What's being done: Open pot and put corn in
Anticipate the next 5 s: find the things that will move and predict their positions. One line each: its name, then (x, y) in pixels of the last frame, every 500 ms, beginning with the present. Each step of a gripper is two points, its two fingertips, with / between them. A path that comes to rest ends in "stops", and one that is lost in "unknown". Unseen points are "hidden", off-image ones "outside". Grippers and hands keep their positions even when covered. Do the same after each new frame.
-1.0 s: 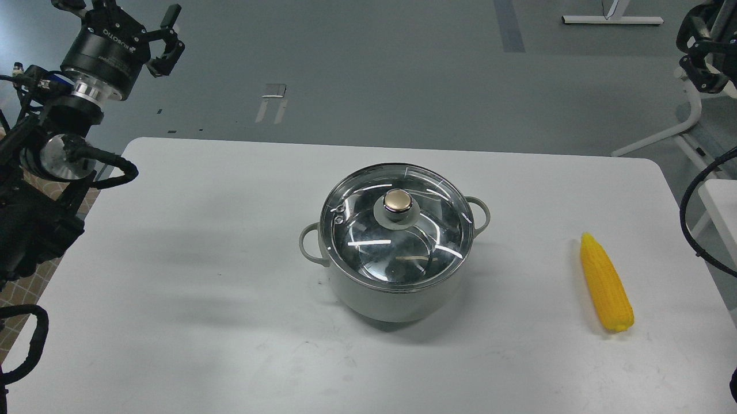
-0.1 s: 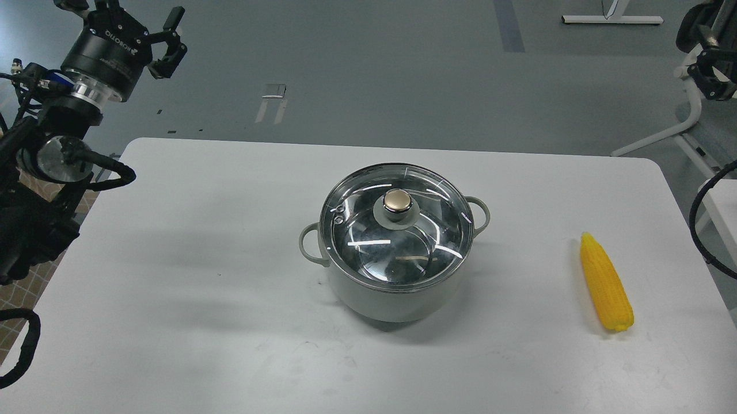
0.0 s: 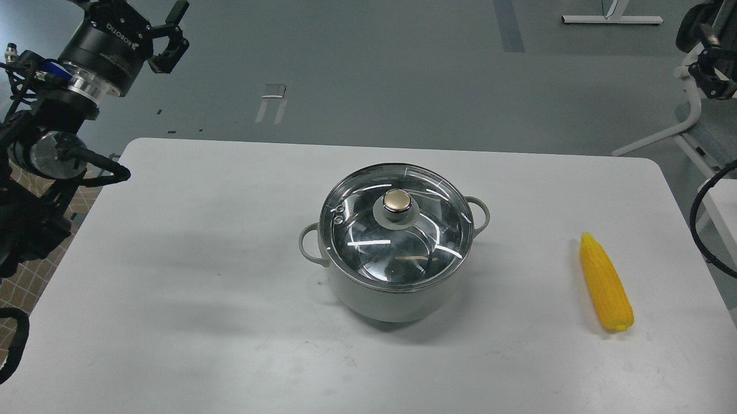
glass lid with brass knob: (396, 224) (396, 224) (396, 224) (396, 224) (396, 224) (394, 222) (352, 171) (181, 171) (157, 216) (165, 231) (165, 234)
robot's left gripper: outside outside (424, 184)/(402, 145) (436, 206)/(417, 174) (422, 212)/(406, 189) (416, 209)/(405, 194) (366, 143)/(354, 127) (195, 141)/(180, 134) (166, 194)/(150, 192) (175, 205)/(146, 202) (164, 161)/(132, 166)
robot's right gripper: outside/(701, 22) outside/(712, 18) outside outside outside outside outside/(736, 20) outside/(736, 24) outside outside/(733, 33) outside/(722, 84)

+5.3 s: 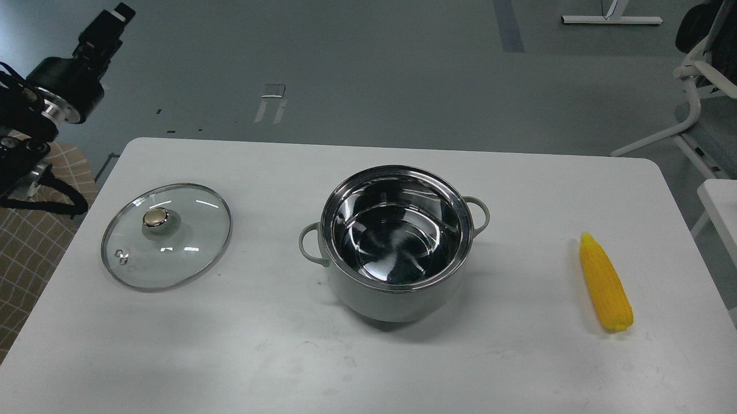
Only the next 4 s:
yellow corn cob: (606, 283) (606, 283) (606, 283) (615, 235) (535, 212) (420, 207) (414, 219) (406, 233) (400, 244)
robot's left gripper: (124, 12)/(114, 42) outside outside outside outside outside outside outside outside
robot's right gripper: outside (628, 227)/(676, 234) (588, 281)/(620, 282) (606, 260)/(606, 260) (511, 144)/(511, 144) (408, 219)/(428, 212) (393, 224)/(431, 210) (414, 50)/(450, 63) outside

